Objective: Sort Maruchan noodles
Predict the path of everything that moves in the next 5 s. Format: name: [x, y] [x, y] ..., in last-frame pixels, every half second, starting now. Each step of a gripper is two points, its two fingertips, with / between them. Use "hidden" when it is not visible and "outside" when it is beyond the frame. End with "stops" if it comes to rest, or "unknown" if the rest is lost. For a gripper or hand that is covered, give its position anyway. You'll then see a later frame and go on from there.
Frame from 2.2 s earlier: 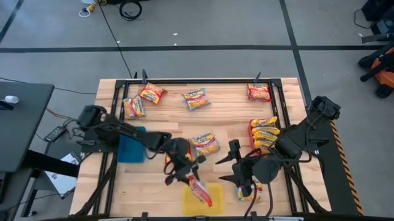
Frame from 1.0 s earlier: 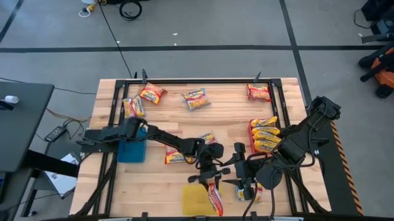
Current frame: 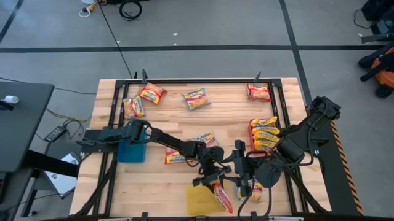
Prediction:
red Maruchan noodle packet: [222, 198] [225, 195] [228, 192] [230, 190] [230, 191] [229, 190] [227, 190] [226, 189] stops
yellow plastic tray: [206, 200] [209, 199] [211, 198] [214, 198] [214, 197] [215, 196] [215, 196] [212, 194] [209, 193] stops
robot's left gripper: [223, 192]/[215, 196] [230, 186]/[221, 191] [230, 186]/[221, 192] [230, 183]/[220, 191] [230, 183]/[219, 191] [218, 178]/[209, 188] [215, 192]/[209, 199] [220, 186]/[217, 191] [221, 183]/[218, 189] [210, 180]/[206, 188] [184, 161]/[181, 170]
robot's right gripper: [221, 178]/[220, 164] [221, 178]/[220, 164] [221, 178]/[220, 164] [221, 178]/[220, 164] [221, 178]/[220, 164] [226, 179]/[225, 165] [245, 182]/[246, 171] [239, 193]/[237, 182] [230, 191]/[227, 181] [232, 187]/[230, 177] [233, 182]/[232, 171]

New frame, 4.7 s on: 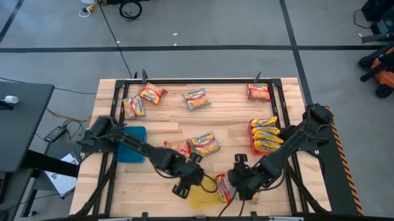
red Maruchan noodle packet: [224, 188] [223, 188] [223, 188] [223, 188] [223, 188] [223, 188] [222, 188] [219, 189] [216, 190] [213, 191] [213, 192]
red Maruchan noodle packet: [178, 152] [178, 152] [178, 152] [182, 158] [187, 165] [191, 175] [196, 185] [199, 189] [201, 190] stops
yellow plastic tray: [208, 192] [207, 192] [207, 192] [207, 192] [207, 192] [207, 192] [206, 192] [204, 191] [201, 190] [199, 190] [198, 190]
robot's left gripper: [198, 174]/[194, 183] [178, 159]/[175, 169] [181, 158]/[179, 167] [180, 152]/[180, 155] [186, 155]/[186, 155] [190, 173]/[190, 173] [197, 187]/[197, 188] [203, 184]/[204, 185] [207, 193]/[208, 193] [202, 194]/[202, 194] [202, 190]/[203, 191]
robot's right gripper: [232, 183]/[232, 172] [233, 181]/[233, 170] [232, 178]/[232, 167] [233, 179]/[233, 168] [232, 178]/[233, 168] [235, 190]/[233, 179] [230, 197]/[230, 187] [225, 198]/[226, 188] [220, 197]/[221, 188] stops

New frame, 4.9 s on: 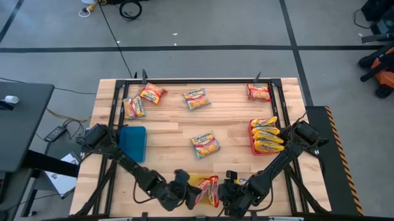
red Maruchan noodle packet: [213, 192] [213, 192] [211, 193] [206, 188] [205, 187] [205, 185] [205, 184] [207, 182] stops
red Maruchan noodle packet: [202, 191] [201, 191] [196, 192] [195, 191] [195, 188] [195, 185] [196, 182] [197, 181] stops
yellow plastic tray: [198, 190] [198, 190] [195, 190] [189, 188] [189, 186] [189, 184] [190, 183] [191, 181] stops
robot's left gripper: [202, 191]/[202, 191] [202, 186]/[204, 192] [184, 190]/[183, 197] [191, 191]/[190, 197] [192, 185]/[192, 191] [183, 180]/[182, 186] [194, 183]/[193, 189] [192, 178]/[191, 183] [184, 182]/[183, 188] [176, 197]/[172, 203] [179, 182]/[177, 188]
robot's right gripper: [218, 198]/[219, 188] [218, 198]/[219, 189] [217, 200]/[217, 190] [211, 194]/[211, 184] [212, 192]/[213, 183] [211, 189]/[212, 180] [209, 185]/[210, 175] [214, 181]/[215, 172] [219, 156]/[223, 148] [231, 109]/[237, 105] [251, 106]/[256, 97]

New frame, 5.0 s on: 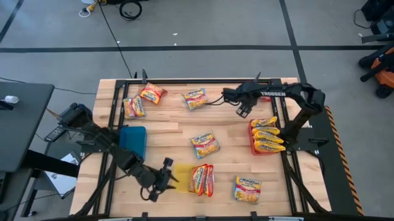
red Maruchan noodle packet: [259, 93] [259, 93] [260, 93] [243, 96] [206, 103] [200, 132] [198, 131] [198, 130] [197, 128] [200, 127] [203, 128]
robot's left gripper: [179, 182]/[177, 188] [178, 178]/[175, 183] [176, 172]/[173, 178] [180, 154]/[180, 160] [177, 139]/[178, 144] [180, 130]/[182, 134] [182, 130]/[185, 134] [187, 131]/[190, 132] [187, 133]/[192, 135] [193, 133]/[198, 134] [193, 133]/[198, 134]
robot's right gripper: [251, 106]/[256, 97] [256, 104]/[261, 97] [259, 98]/[263, 93] [237, 94]/[237, 94] [209, 109]/[209, 109] [209, 130]/[209, 130] [203, 130]/[202, 130] [201, 129]/[201, 129] [199, 127]/[199, 127] [205, 127]/[205, 127] [210, 129]/[210, 129]

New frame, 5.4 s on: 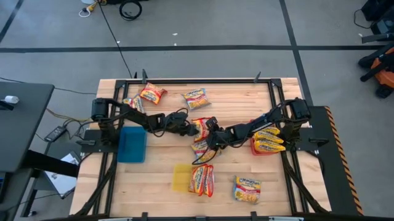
red Maruchan noodle packet: [203, 129] [203, 129] [203, 123] [193, 141] [182, 169] [183, 177] [187, 180] [189, 178] stops
robot's left gripper: [195, 134]/[199, 134] [200, 130]/[201, 131] [199, 123]/[199, 123] [189, 135]/[189, 135] [179, 169]/[179, 169] [185, 172]/[185, 172] [187, 180]/[187, 180] [194, 175]/[194, 175] [196, 175]/[193, 176] [184, 166]/[180, 171] [178, 175]/[176, 182]
robot's right gripper: [209, 130]/[209, 130] [210, 131]/[210, 130] [210, 129]/[209, 122] [213, 130]/[215, 119] [217, 140]/[219, 129] [216, 138]/[220, 127] [216, 140]/[220, 129] [216, 140]/[220, 129] [216, 139]/[220, 128] [215, 145]/[218, 133] [224, 174]/[225, 163]

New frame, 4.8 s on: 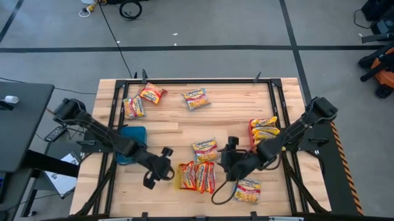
red Maruchan noodle packet: [210, 178] [209, 178] [207, 177] [206, 176] [204, 175] [202, 173] [206, 173] [208, 175] [209, 175] [209, 174] [207, 171]
red Maruchan noodle packet: [201, 177] [200, 177] [199, 176] [197, 174] [195, 174] [194, 172] [197, 172] [200, 173] [201, 174] [201, 173] [199, 171]
yellow plastic tray: [194, 177] [193, 176] [192, 175] [190, 173] [188, 172] [186, 171] [189, 172] [192, 173] stops
robot's left gripper: [174, 172]/[171, 178] [180, 173]/[178, 179] [184, 172]/[183, 177] [185, 169]/[183, 175] [177, 165]/[176, 171] [177, 165]/[176, 171] [185, 165]/[184, 170] [191, 169]/[190, 175] [185, 168]/[184, 173] [190, 169]/[189, 175] [191, 167]/[190, 173]
robot's right gripper: [217, 163]/[218, 152] [223, 184]/[223, 173] [210, 179]/[211, 168] [209, 177]/[209, 167] [210, 179]/[210, 168] [207, 177]/[208, 166] [207, 174]/[208, 164] [211, 178]/[212, 168] [214, 179]/[214, 169] [214, 178]/[215, 167] [210, 175]/[211, 164]

